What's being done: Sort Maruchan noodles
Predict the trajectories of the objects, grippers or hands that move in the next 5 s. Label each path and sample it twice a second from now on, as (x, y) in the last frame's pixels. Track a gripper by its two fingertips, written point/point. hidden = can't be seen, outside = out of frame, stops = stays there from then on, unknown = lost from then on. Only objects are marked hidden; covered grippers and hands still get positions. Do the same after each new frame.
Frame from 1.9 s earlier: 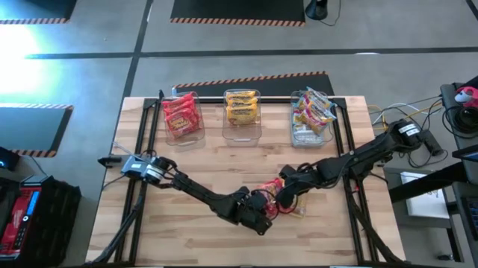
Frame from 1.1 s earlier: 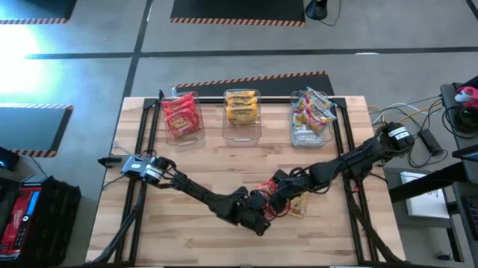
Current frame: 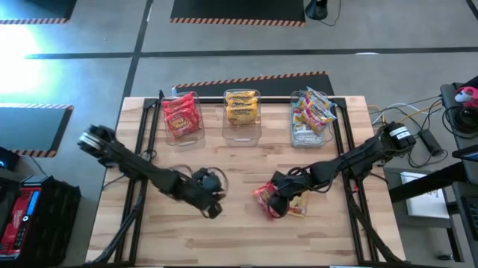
red noodle packet: (270, 199) (261, 197) (258, 179) (255, 173) (253, 166) (249, 164) (246, 163) (246, 162) (242, 156) (235, 149) (217, 135)
robot's left gripper: (223, 190)/(225, 194) (231, 189)/(231, 194) (236, 169)/(238, 181) (241, 157)/(242, 171) (239, 158)/(239, 172) (240, 157)/(240, 171) (240, 158)/(240, 169) (240, 164)/(240, 170) (240, 164)/(240, 168) (237, 158)/(238, 162) (210, 121)/(212, 125)
robot's right gripper: (270, 204)/(272, 199) (262, 200)/(263, 195) (260, 182)/(260, 176) (259, 170)/(259, 163) (252, 171)/(250, 165) (246, 169)/(245, 163) (243, 168)/(241, 162) (243, 170)/(241, 163) (244, 170)/(243, 163) (255, 165)/(254, 153) (260, 156)/(261, 144)

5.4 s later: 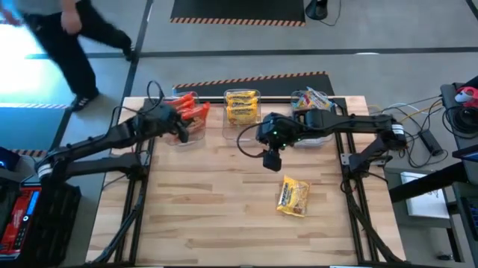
red noodle packet: (194, 119) (187, 120) (185, 126) (185, 128) stops
yellow noodle packet: (294, 197) (294, 197) (294, 197) (294, 197) (294, 197) (294, 197) (294, 197) (293, 196) (282, 192) (265, 181) (260, 173)
robot's left gripper: (191, 116)/(194, 119) (179, 118)/(183, 120) (183, 124)/(187, 126) (178, 126)/(184, 129) (171, 113)/(181, 117) (197, 115)/(203, 120) (210, 128)/(215, 133) (215, 131)/(220, 137) (215, 130)/(220, 135) (215, 129)/(220, 134) (221, 143)/(225, 148)
robot's right gripper: (259, 155)/(261, 143) (256, 157)/(258, 146) (254, 158)/(255, 146) (254, 158)/(255, 147) (257, 159)/(259, 148) (278, 174)/(281, 164) (296, 192)/(296, 181) (296, 198)/(293, 188) (292, 190)/(289, 179) (267, 163)/(270, 153) (263, 174)/(270, 168)

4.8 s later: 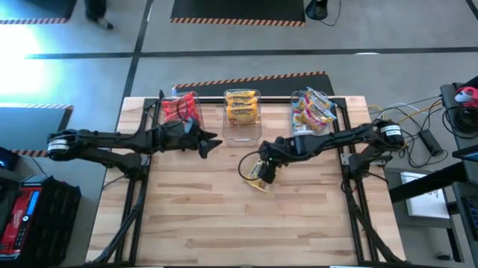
robot's left gripper: (218, 135)/(222, 141) (226, 152)/(230, 157) (235, 160)/(239, 164) (240, 161)/(244, 165) (240, 161)/(244, 165) (240, 162)/(244, 166) (240, 163)/(245, 167) (240, 164)/(245, 168) (240, 162)/(245, 166) (245, 165)/(250, 169) (249, 167)/(254, 170)
robot's right gripper: (262, 167)/(266, 158) (265, 179)/(272, 175) (271, 183)/(278, 179) (269, 184)/(275, 179) (265, 178)/(272, 172) (267, 180)/(272, 173) (269, 181)/(275, 175) (274, 178)/(280, 172) (276, 176)/(282, 170) (271, 178)/(278, 173) (272, 179)/(278, 173)

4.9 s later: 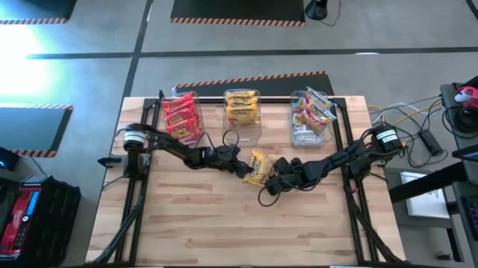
yellow noodle packet: (261, 169) (262, 168) (262, 168) (263, 170) (265, 169) (268, 159) (270, 147) (242, 112) (241, 119) (242, 123) (242, 124)
robot's left gripper: (248, 166)/(253, 170) (254, 168)/(259, 172) (256, 171)/(259, 173) (256, 173)/(259, 174) (260, 170)/(262, 171) (263, 164)/(266, 165) (263, 148)/(265, 150) (233, 113)/(236, 116) (229, 118)/(230, 122) (232, 120)/(233, 125) (235, 119)/(236, 124)
robot's right gripper: (272, 179)/(278, 173) (272, 179)/(278, 174) (272, 179)/(278, 174) (277, 182)/(283, 176) (280, 183)/(285, 176) (286, 186)/(291, 179) (291, 188)/(295, 180) (289, 185)/(294, 177) (284, 176)/(289, 170) stops

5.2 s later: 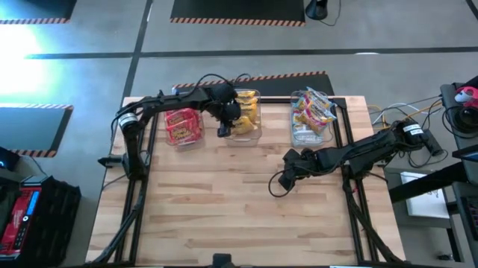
robot's left gripper: (233, 122)/(233, 127) (231, 123)/(231, 128) (233, 108)/(234, 115) (209, 98)/(212, 105) (181, 111)/(185, 116) (173, 123)/(176, 127) (174, 117)/(177, 122) (174, 114)/(176, 118) (177, 119)/(180, 122) stops
robot's right gripper: (283, 173)/(289, 166) (283, 173)/(289, 166) (283, 173)/(289, 166) (283, 173)/(289, 166) (283, 173)/(289, 167) (283, 173)/(289, 166) (283, 173)/(289, 166) (283, 173)/(289, 166) (283, 173)/(288, 166) (273, 172)/(278, 165) (274, 161)/(277, 151)

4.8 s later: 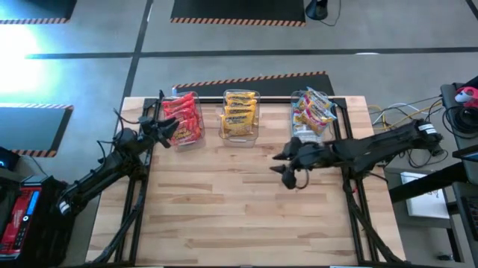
robot's right gripper: (270, 168)/(273, 159) (272, 155)/(274, 144) (277, 137)/(283, 128) (285, 122)/(292, 113) (293, 133)/(297, 124) (298, 152)/(299, 141) (305, 156)/(305, 146) (305, 147)/(306, 138) stops

